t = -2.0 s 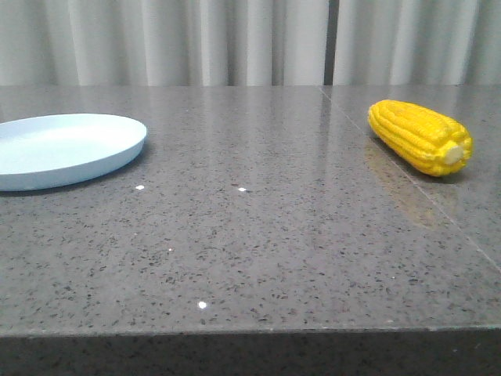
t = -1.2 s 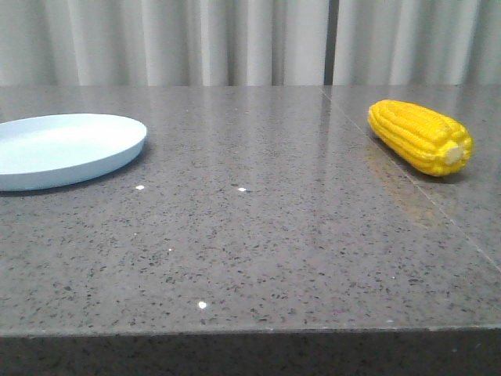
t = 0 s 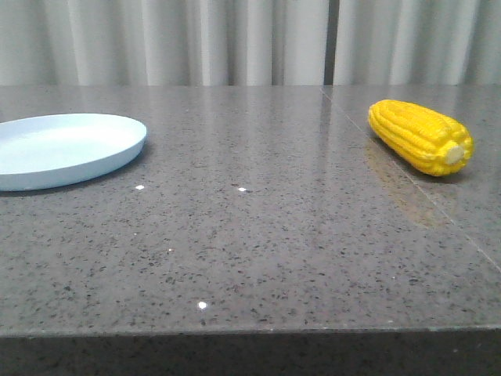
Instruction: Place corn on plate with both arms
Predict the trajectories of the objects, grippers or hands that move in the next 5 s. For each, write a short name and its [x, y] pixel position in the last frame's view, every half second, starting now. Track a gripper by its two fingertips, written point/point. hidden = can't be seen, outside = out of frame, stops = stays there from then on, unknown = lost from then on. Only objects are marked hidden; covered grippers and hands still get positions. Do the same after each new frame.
light blue plate: [52, 151] [52, 151] [52, 151] [52, 151] [52, 151] [63, 147] [162, 113] [195, 127] [199, 148] [202, 165] [202, 165]
robot's left gripper: outside outside outside outside outside outside [72, 62]/[74, 62] [117, 132]/[123, 131] [13, 32]/[36, 30] outside outside

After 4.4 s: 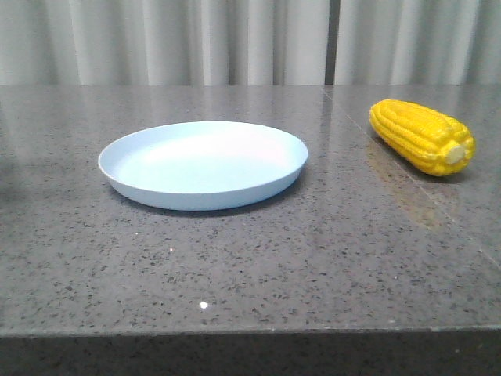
yellow corn cob: [420, 137] [420, 137] [420, 137] [421, 137] [423, 138] [388, 118] [328, 86] [281, 77] [255, 102] [229, 127] [213, 143]
robot's right gripper: outside outside outside outside [394, 98]/[447, 109] [391, 121]/[426, 128] [351, 59]/[392, 69] [213, 70]/[257, 76] [202, 132]/[249, 137] [253, 46]/[301, 56] [399, 32]/[399, 32]

